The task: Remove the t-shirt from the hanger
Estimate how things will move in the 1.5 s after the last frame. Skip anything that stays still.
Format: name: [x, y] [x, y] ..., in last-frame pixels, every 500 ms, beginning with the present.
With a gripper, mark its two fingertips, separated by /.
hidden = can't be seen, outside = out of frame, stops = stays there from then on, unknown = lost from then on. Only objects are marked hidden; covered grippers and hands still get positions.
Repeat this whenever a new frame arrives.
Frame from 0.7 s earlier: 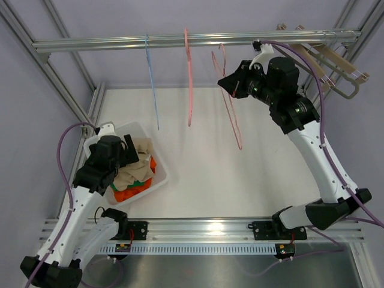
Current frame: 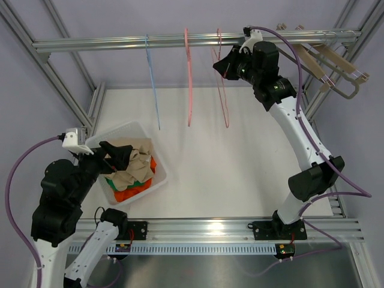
robot's left gripper: [109, 147]/[131, 145] [117, 153]/[137, 161] [118, 152]/[137, 163] unknown
robot's right gripper: [216, 66]/[216, 66] [214, 73]/[226, 74] [248, 111]/[265, 108] unknown

